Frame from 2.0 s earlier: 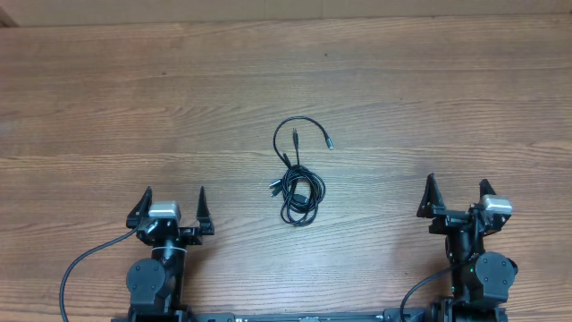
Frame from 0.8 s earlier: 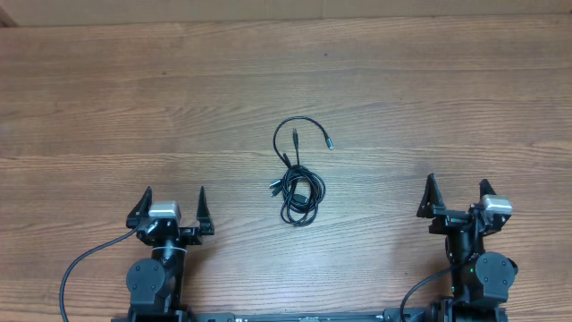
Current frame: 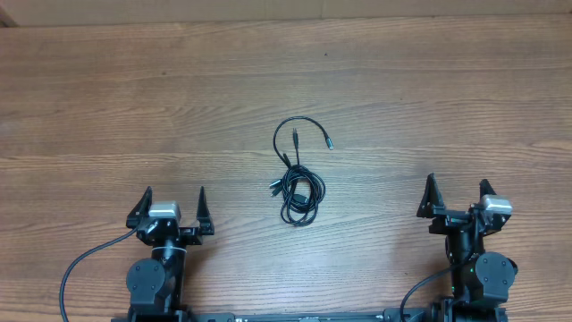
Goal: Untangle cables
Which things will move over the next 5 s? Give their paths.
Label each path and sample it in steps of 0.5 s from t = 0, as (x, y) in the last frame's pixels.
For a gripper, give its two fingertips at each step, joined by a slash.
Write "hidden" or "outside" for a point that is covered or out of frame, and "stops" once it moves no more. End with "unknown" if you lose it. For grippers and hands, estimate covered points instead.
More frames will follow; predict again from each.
black cable bundle: (300, 182) (300, 182) (300, 182) (300, 182) (300, 182) (300, 182) (300, 182) (295, 183) (282, 186) (270, 190) (254, 203)
robot's left gripper: (152, 190)/(200, 189) (165, 197)/(212, 201) (168, 195)/(217, 204) (178, 183)/(224, 191) (216, 168)/(253, 185) (245, 174)/(284, 196) (270, 160)/(298, 180) (290, 164)/(305, 180) (287, 167)/(288, 168) (247, 185)/(249, 185) (226, 219)/(227, 218)

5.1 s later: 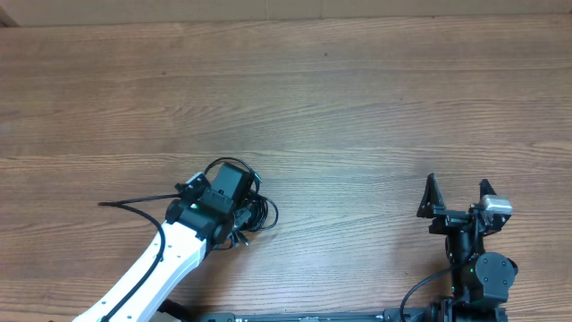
black cable bundle: (251, 207) (262, 197) (272, 192) (256, 181) (237, 166) (239, 167) (254, 171) (269, 176) (285, 177) (303, 175) (345, 190)
robot's left gripper: (225, 218)/(226, 217) (240, 203)/(241, 202) (251, 198)/(252, 198) (230, 176)/(231, 175) (213, 176)/(214, 175) (216, 176)/(217, 175) (244, 176)/(246, 175) (260, 179)/(261, 178) (255, 173)/(256, 173) (292, 163)/(293, 163) (340, 170)/(341, 171)
robot's right gripper: (433, 176)/(481, 181) (433, 176)/(481, 181) (433, 177)/(481, 181) (433, 176)/(481, 181) (433, 176)/(481, 181) (433, 176)/(480, 181) (433, 176)/(481, 181) (433, 176)/(481, 181) (381, 207)/(392, 199) (380, 214)/(378, 212) (383, 207)/(379, 212)

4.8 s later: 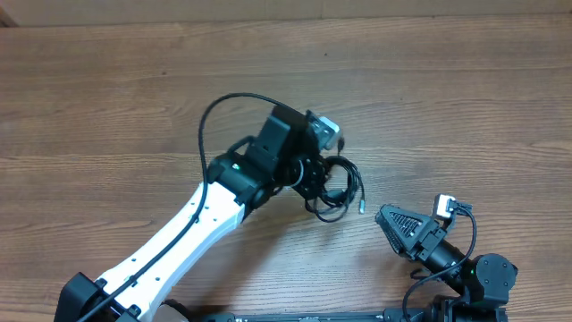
black cable bundle: (336, 184) (359, 199) (341, 185) (327, 171) (320, 163) (320, 163) (310, 169) (283, 160) (274, 156) (277, 158) (281, 159)
robot's left gripper: (325, 164)/(325, 164) (353, 176)/(354, 177) (328, 164)/(329, 165) (306, 153)/(307, 154) (301, 150)/(302, 150) (300, 151)/(301, 151) (288, 156)/(288, 155) (240, 159)/(252, 149) (228, 146)/(248, 139) (249, 157)/(251, 157) (257, 157)/(257, 157)
robot's right gripper: (382, 209)/(378, 214) (383, 208)/(379, 212) (404, 184)/(408, 187) (410, 140)/(430, 156) (347, 163)/(362, 174) (324, 167)/(327, 170) (324, 180)/(324, 180) (325, 189)/(326, 189) (325, 186)/(332, 188) (326, 184)/(335, 187) (324, 180)/(335, 183)

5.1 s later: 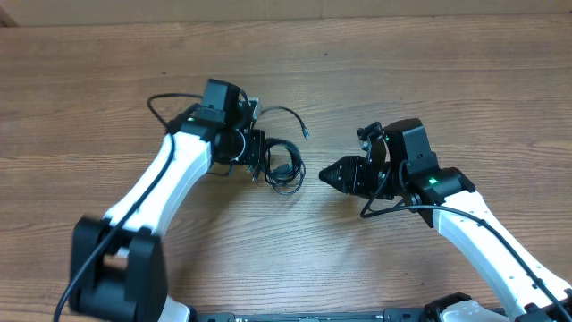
black cable bundle: (282, 159) (291, 162) (292, 165) (290, 166) (290, 158) (292, 153) (295, 161) (320, 175) (319, 191) (267, 175) (271, 175)
robot's left gripper: (262, 151)/(262, 151) (274, 148)/(274, 148) (282, 150)/(283, 150) (270, 140)/(270, 140) (269, 127)/(269, 127) (252, 140)/(252, 140) (280, 149)/(281, 149) (302, 153)/(302, 153) (245, 142)/(245, 142) (231, 144)/(245, 139) (245, 167)/(281, 152)
robot's right gripper: (323, 176)/(335, 179) (303, 165)/(314, 165) (298, 170)/(298, 170) (297, 176)/(297, 176) (313, 186)/(313, 186) (343, 171)/(363, 177) (308, 159)/(323, 164) (314, 167)/(316, 169) (341, 182)/(341, 182) (293, 179)/(301, 178) (316, 185)/(338, 187)

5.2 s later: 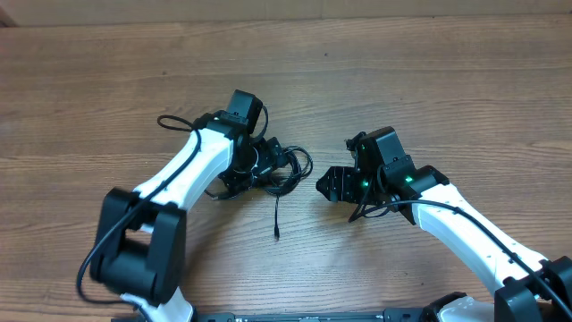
black cable bundle: (273, 175) (278, 170) (287, 164) (297, 161) (328, 163) (348, 165) (322, 173) (334, 209) (341, 216) stops
robot's left gripper: (249, 187)/(282, 166) (254, 180)/(255, 180) (272, 171)/(273, 171) (295, 165)/(295, 165) (286, 159)/(286, 159) (228, 161)/(233, 158) (269, 151)/(276, 148) (300, 166)/(313, 170) (284, 169)/(310, 176) (276, 167)/(306, 173) (271, 167)/(303, 170)
robot's right gripper: (320, 186)/(344, 189) (321, 186)/(345, 188) (318, 180)/(341, 188) (327, 174)/(344, 180) (368, 183)/(368, 183) (401, 176)/(401, 176) (342, 175)/(342, 175) (351, 189)/(351, 189) (349, 185)/(353, 184) (366, 181)/(378, 183) (362, 176)/(398, 188)

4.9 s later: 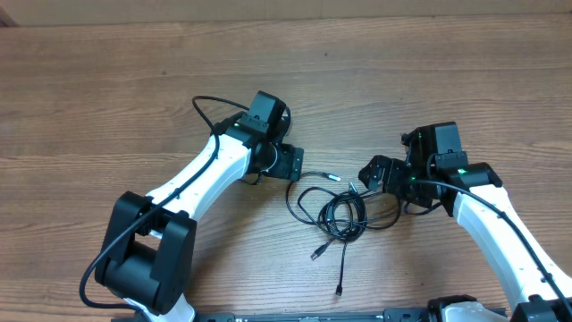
black cable bundle: (341, 216) (341, 216) (341, 216) (341, 216) (341, 216) (340, 219) (313, 193) (279, 145) (283, 144) (285, 157) (295, 166)
robot's left gripper: (267, 166)/(300, 169) (286, 174)/(317, 180) (310, 192)/(336, 201) (310, 190)/(332, 198) (296, 207)/(328, 208) (311, 224)/(331, 219) (271, 179)/(271, 179) (257, 152)/(257, 152) (254, 146)/(254, 146) (267, 164)/(267, 164) (272, 169)/(272, 170)
robot's right gripper: (362, 176)/(398, 188) (362, 176)/(398, 188) (362, 176)/(398, 188) (363, 176)/(398, 188) (363, 176)/(399, 188) (363, 176)/(399, 188) (363, 176)/(399, 188) (345, 174)/(371, 187) (370, 202)/(400, 192) (371, 213)/(400, 184) (342, 169)/(353, 151)

